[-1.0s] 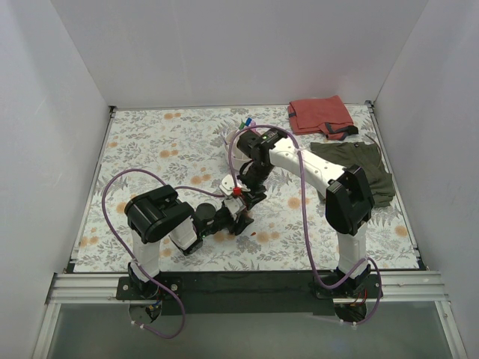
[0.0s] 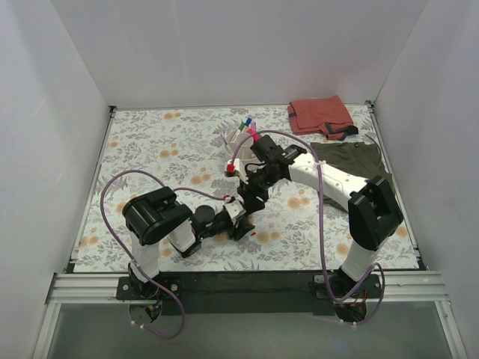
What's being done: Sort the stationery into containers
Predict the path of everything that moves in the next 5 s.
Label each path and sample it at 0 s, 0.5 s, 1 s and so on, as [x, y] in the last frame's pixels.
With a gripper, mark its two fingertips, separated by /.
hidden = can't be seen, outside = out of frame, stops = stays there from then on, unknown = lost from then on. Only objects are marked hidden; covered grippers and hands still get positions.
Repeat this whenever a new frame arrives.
small bottle with pink cap: hidden hidden hidden [247, 194] [247, 194] [247, 194] [247, 194] [247, 194] [247, 194] [247, 194] [245, 172]
robot's left gripper: [248, 213]/[254, 225] [245, 211]/[252, 222] [242, 208]/[250, 218] [242, 207]/[250, 217] [242, 206]/[250, 217] [243, 203]/[251, 213] [246, 195]/[255, 204] [239, 207]/[252, 217] [219, 211]/[235, 219] [212, 214]/[228, 219] [203, 206]/[220, 209]
robot's right gripper: [245, 215]/[245, 205] [242, 212]/[247, 202] [238, 206]/[245, 198] [237, 205]/[247, 199] [240, 203]/[261, 191] [242, 227]/[257, 208] [251, 254]/[255, 232] [257, 216]/[266, 196] [246, 206]/[254, 188] [242, 198]/[248, 184] [240, 196]/[245, 185]

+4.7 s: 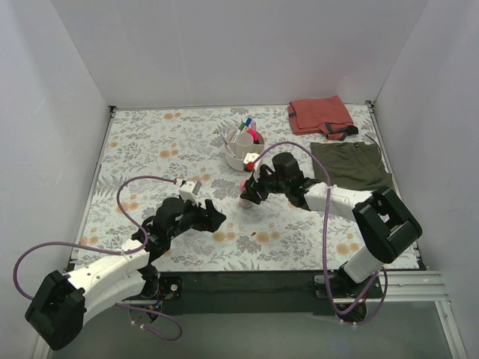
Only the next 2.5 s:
small bottle with pink cap: [247, 194] [242, 152] [239, 119] [240, 123] [242, 127] [242, 129]
robot's left gripper: [208, 211]/[225, 215] [198, 190]/[216, 193] [180, 167]/[196, 172] [159, 167]/[176, 170] stops
robot's right gripper: [240, 195]/[245, 185] [237, 168]/[241, 156] [232, 118]/[238, 106] [240, 122]/[246, 111] [237, 128]/[243, 119] [240, 137]/[246, 129]

